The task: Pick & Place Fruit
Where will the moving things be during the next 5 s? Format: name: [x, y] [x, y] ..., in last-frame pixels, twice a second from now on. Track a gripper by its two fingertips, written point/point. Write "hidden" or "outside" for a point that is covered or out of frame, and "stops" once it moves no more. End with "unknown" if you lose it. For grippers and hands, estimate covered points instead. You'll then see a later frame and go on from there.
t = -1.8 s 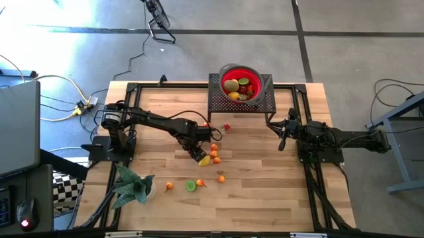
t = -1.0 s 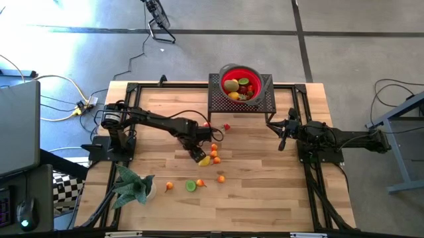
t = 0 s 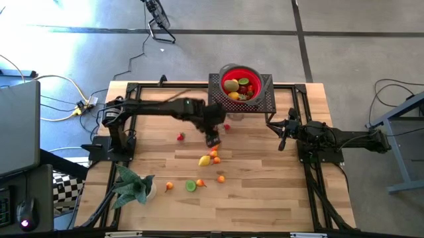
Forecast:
robot's left gripper: [214, 128]/[217, 135] [236, 82]/[241, 89] [242, 79]/[247, 86] [236, 72]/[242, 78] [236, 71]/[243, 79] [239, 75]/[245, 84] [247, 96]/[249, 100] [253, 105]/[254, 108] [253, 105]/[254, 108] [253, 107]/[254, 109] [251, 115]/[252, 117]

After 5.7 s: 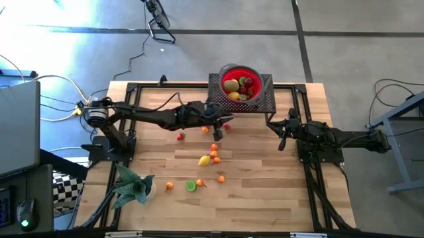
robot's left gripper: [233, 115]/[233, 118] [219, 117]/[220, 120] [212, 117]/[213, 120] [211, 119]/[212, 122] stops

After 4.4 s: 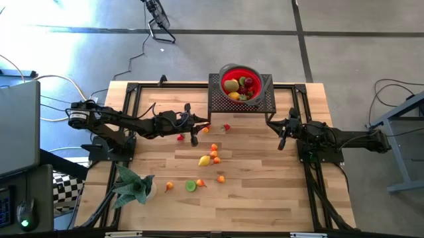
robot's left gripper: [211, 121]/[211, 124] [211, 121]/[211, 124] [210, 121]/[211, 123] [208, 115]/[211, 123] [208, 114]/[212, 126] [211, 114]/[215, 125] [195, 122]/[202, 131] [185, 126]/[191, 136] [182, 128]/[187, 138] stops

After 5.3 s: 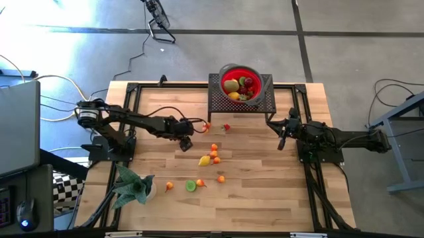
red strawberry: hidden hidden hidden hidden hidden hidden hidden [222, 103] [227, 95] [231, 88] [232, 85]
robot's left gripper: [182, 130]/[188, 139] [182, 130]/[188, 139] [182, 131]/[189, 139] [184, 133]/[188, 138] [184, 133]/[187, 138] [195, 128]/[198, 133] [217, 112]/[220, 118] [228, 97]/[230, 104] [233, 86]/[236, 92] [237, 83]/[240, 89] [239, 82]/[241, 87]

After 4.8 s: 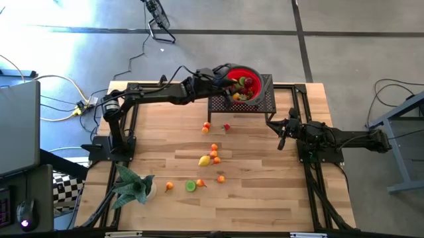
red strawberry: [234, 83] [230, 88] [227, 92] [227, 92] [229, 94] stops
robot's left gripper: [238, 83]/[241, 88] [239, 82]/[241, 87] [238, 78]/[243, 88] [239, 81]/[243, 91] [235, 94]/[238, 103] [226, 124]/[227, 130] [223, 144]/[225, 150] [210, 148]/[213, 153] [207, 148]/[210, 153] [203, 146]/[210, 156] [203, 145]/[212, 156]

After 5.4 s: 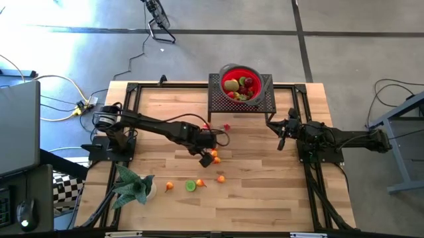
yellow lemon: [205, 161] [202, 161] [200, 161] [197, 161] [195, 162] [198, 163] stops
robot's left gripper: [198, 149]/[207, 159] [198, 152]/[207, 162] [198, 154]/[207, 164] [195, 156]/[204, 166] [194, 157]/[203, 168] [195, 152]/[204, 162] [193, 159]/[204, 166] stops

